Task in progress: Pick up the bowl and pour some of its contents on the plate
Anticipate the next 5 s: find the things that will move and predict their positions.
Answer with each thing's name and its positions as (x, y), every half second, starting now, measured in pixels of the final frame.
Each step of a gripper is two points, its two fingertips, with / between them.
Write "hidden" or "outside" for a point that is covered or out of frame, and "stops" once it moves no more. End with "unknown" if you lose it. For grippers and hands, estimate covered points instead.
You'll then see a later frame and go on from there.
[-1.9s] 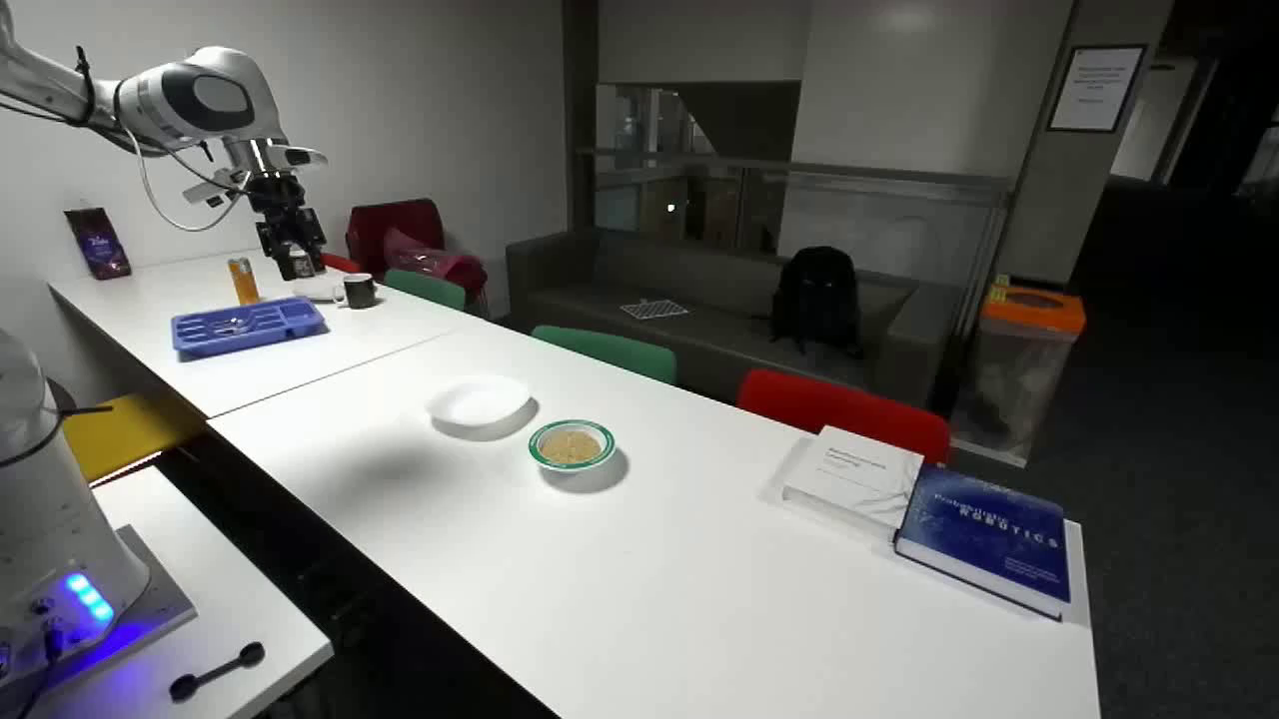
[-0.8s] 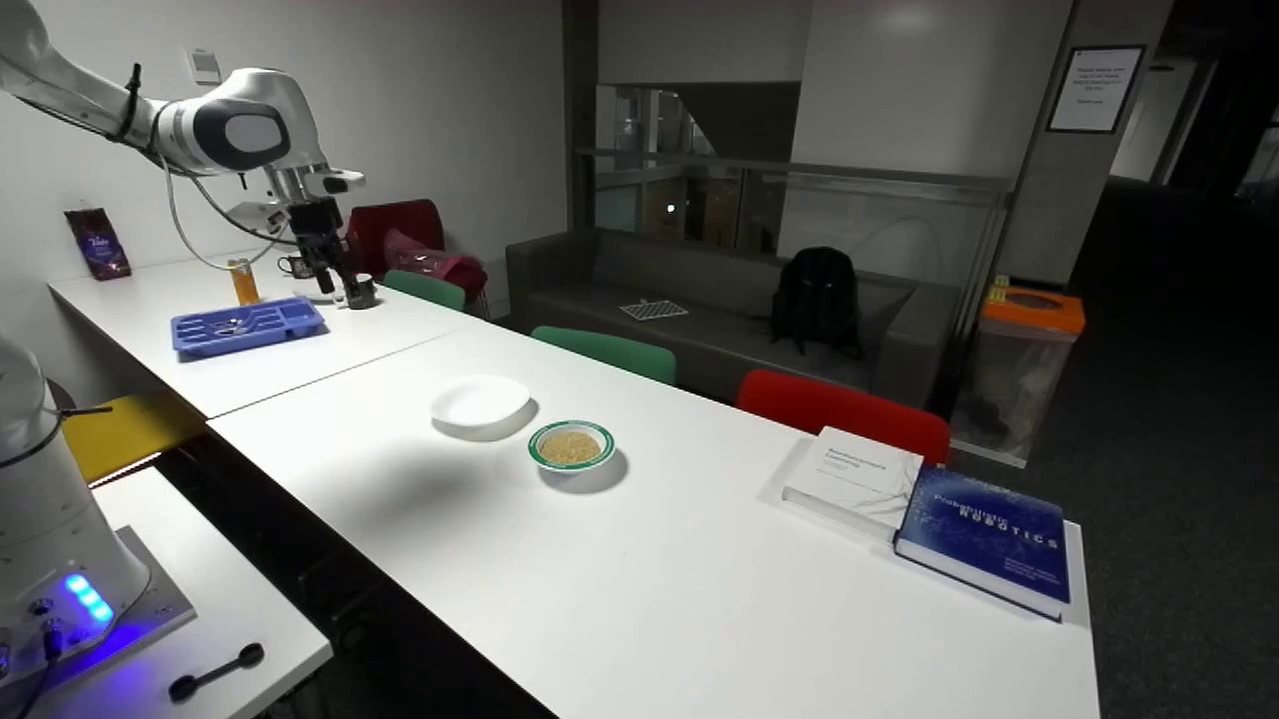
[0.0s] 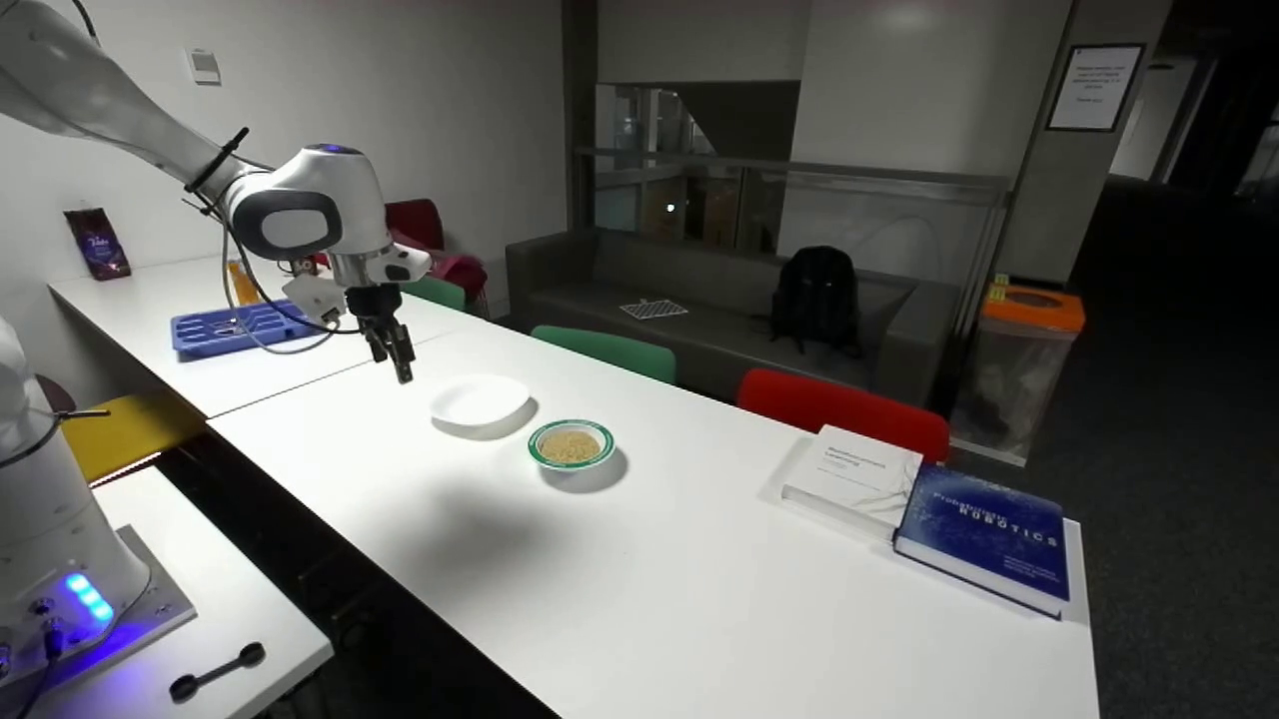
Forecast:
gripper: (408, 382)/(384, 363) (409, 381)/(386, 361) (454, 406)/(439, 373) (512, 421)/(488, 386) (540, 435)/(511, 400) (541, 434)/(512, 399) (541, 434)/(512, 399) (541, 434)/(512, 399) (543, 438)/(514, 404) (572, 445)/(545, 408) (596, 450)/(571, 411)

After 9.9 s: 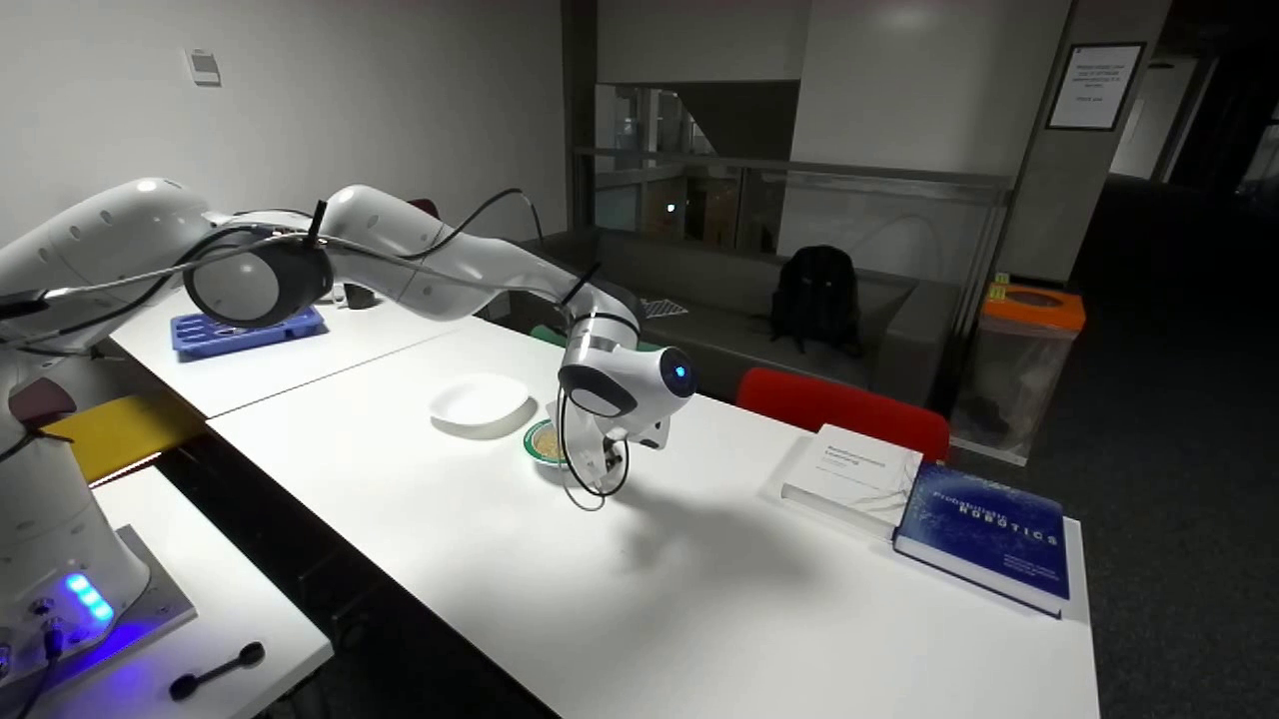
green-rimmed white bowl: (567, 443) (567, 443) (566, 443) (565, 443) (563, 443) (559, 440) (553, 437) (548, 437) (539, 436) (539, 425) (543, 411)
gripper: (582, 469)/(561, 427) (582, 470)/(561, 428) (584, 470)/(563, 429) (584, 467)/(562, 426) (579, 470)/(557, 429) (573, 465)/(557, 435) (565, 456)/(561, 448) (564, 456)/(560, 449) (553, 458)/(549, 451) (550, 452)/(547, 444) (557, 439)/(554, 431)

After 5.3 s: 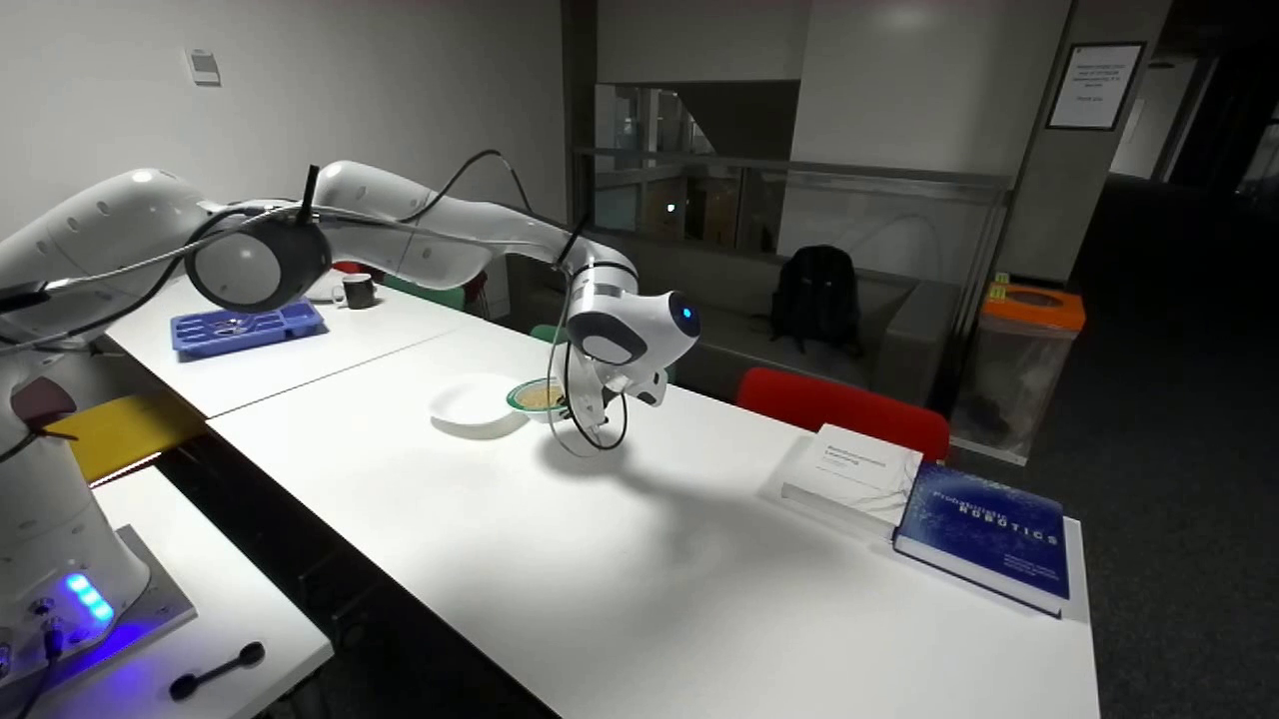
green-rimmed white bowl: (546, 401) (538, 381) (521, 372) (501, 372) (490, 377) stops
gripper: (563, 420)/(559, 412) (556, 397)/(552, 389) (537, 386)/(534, 378) (516, 382)/(512, 375) (504, 388)/(501, 381) (501, 394)/(497, 388) (498, 388)/(495, 382) stops

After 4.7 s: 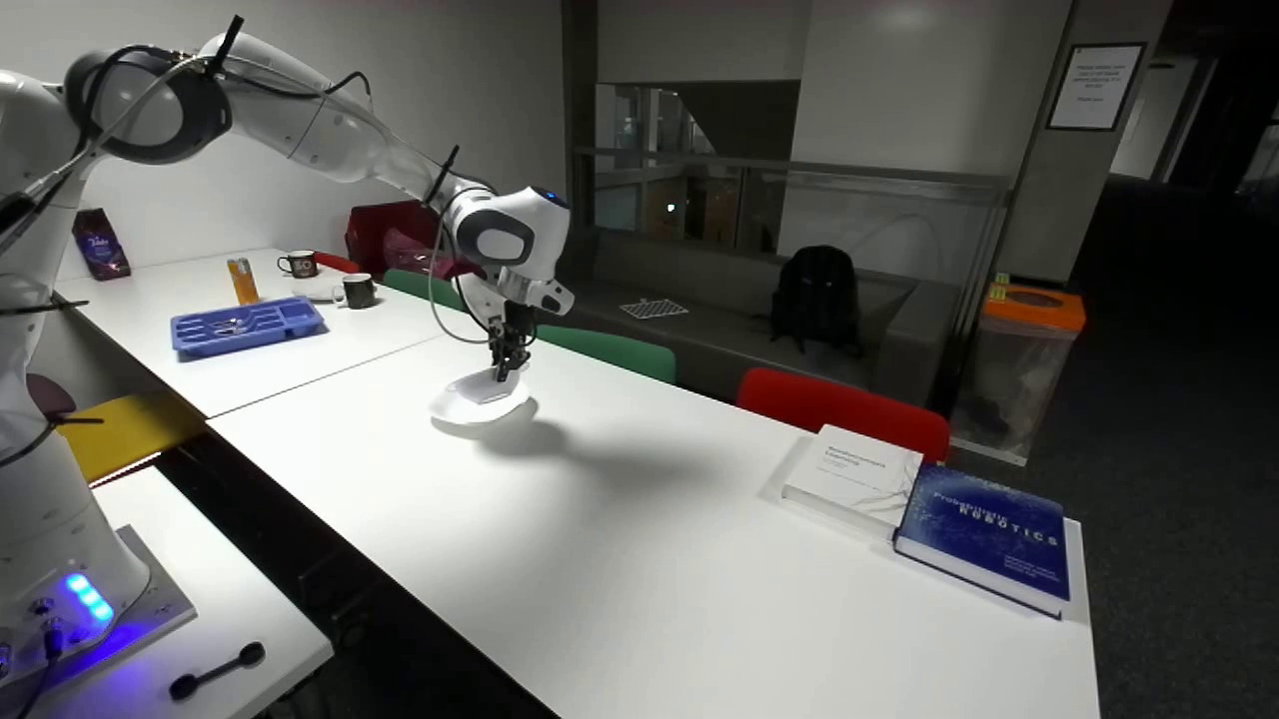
green-rimmed white bowl: (490, 385) (487, 385) (485, 383) (483, 377) (480, 374) (480, 373) (480, 373) (480, 373) (478, 373) (476, 371) (477, 363)
gripper: (499, 384)/(496, 379) (499, 382)/(496, 378) (497, 379)/(493, 375) (494, 374)/(491, 370) (492, 368)/(488, 365) (490, 367)/(486, 364) (490, 367)/(487, 364) (489, 365)/(486, 363) (487, 365)/(484, 363) (483, 363)/(480, 362) (483, 353)/(480, 352)

